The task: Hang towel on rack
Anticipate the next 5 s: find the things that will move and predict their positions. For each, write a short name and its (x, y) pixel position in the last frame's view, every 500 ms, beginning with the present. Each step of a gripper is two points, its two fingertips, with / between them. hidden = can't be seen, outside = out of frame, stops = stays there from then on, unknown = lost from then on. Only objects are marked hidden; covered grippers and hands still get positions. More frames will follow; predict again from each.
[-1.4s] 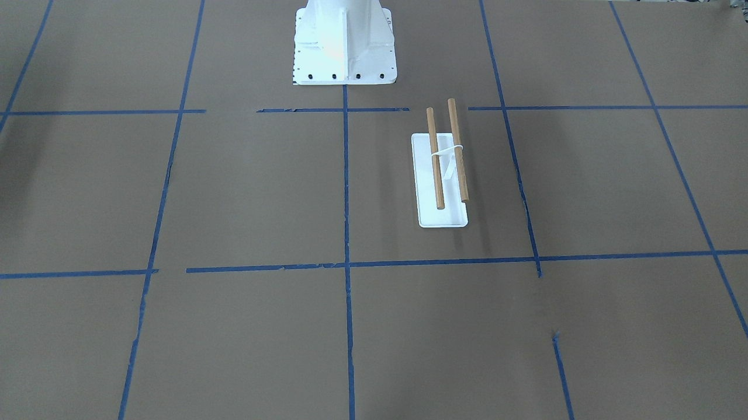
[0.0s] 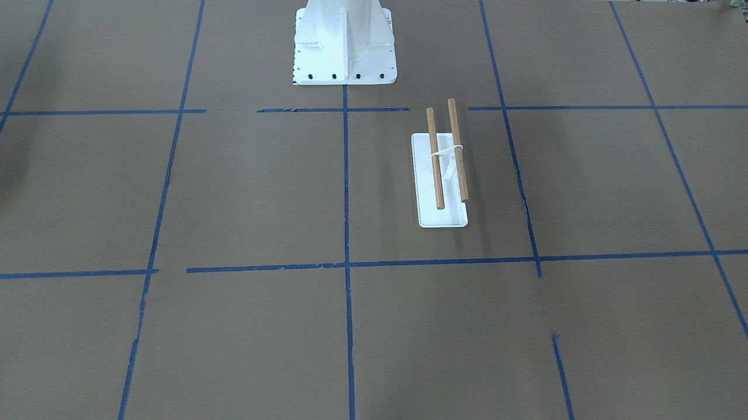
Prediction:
purple towel: hidden hidden hidden (48, 246) (141, 218) (233, 189) (266, 177) (296, 165) (314, 156) (317, 154) (319, 151)
robot's left gripper: outside outside outside outside/(714, 168) (599, 187)/(558, 177) (479, 178)/(444, 188) (417, 174)/(385, 191) (385, 158)/(352, 175) (368, 153)/(335, 171) (365, 154)/(333, 171) (354, 161)/(342, 167)
robot's right gripper: outside outside outside outside (111, 202)/(110, 203) (212, 161)/(211, 162) (287, 132)/(286, 132) (302, 124)/(301, 124) (304, 121)/(304, 122) (309, 118)/(309, 119) (312, 117)/(311, 117)

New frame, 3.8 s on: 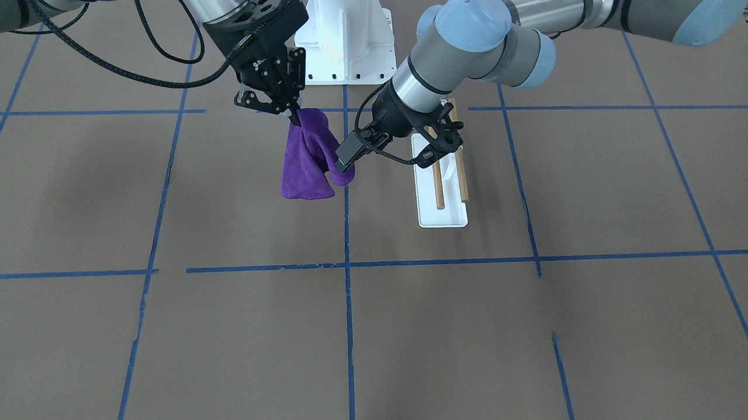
purple towel: (313, 157) (316, 155) (318, 153) (323, 153) (338, 164) (353, 175) (367, 185) (381, 183) (411, 181) (431, 183) (442, 183)
robot's left gripper: (372, 152)/(339, 169) (367, 154)/(334, 172) (357, 158)/(337, 168) (357, 163)/(347, 168) (357, 164)/(350, 168) (356, 168)/(355, 168) (364, 168)/(363, 168) (402, 162)/(402, 163) (452, 166)/(452, 166) (495, 178)/(494, 178) (509, 192)/(508, 192)
robot's right gripper: (303, 123)/(302, 123) (307, 120)/(306, 120) (311, 117)/(311, 118) (311, 117)/(310, 118) (311, 116)/(310, 117) (310, 116)/(309, 118) (302, 111)/(275, 136) (245, 140)/(199, 169) (162, 198)/(112, 228) (68, 226)/(14, 262) (39, 227)/outside

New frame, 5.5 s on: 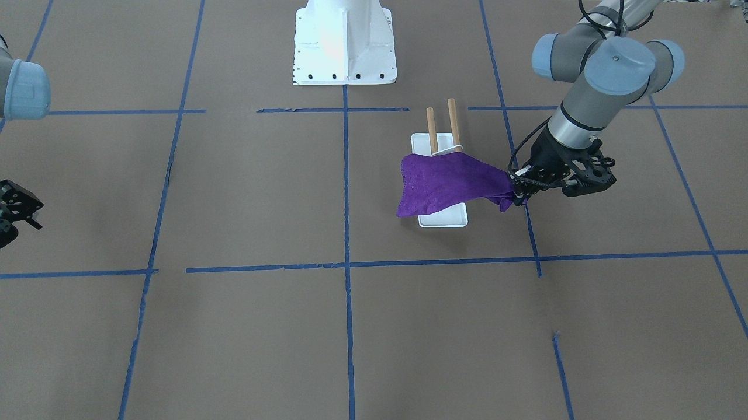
robot's left gripper: (518, 203)/(516, 203) (561, 202)/(531, 203) (672, 202)/(623, 194) outside outside outside outside outside stops
robot's right gripper: (35, 228)/outside outside outside outside outside stops

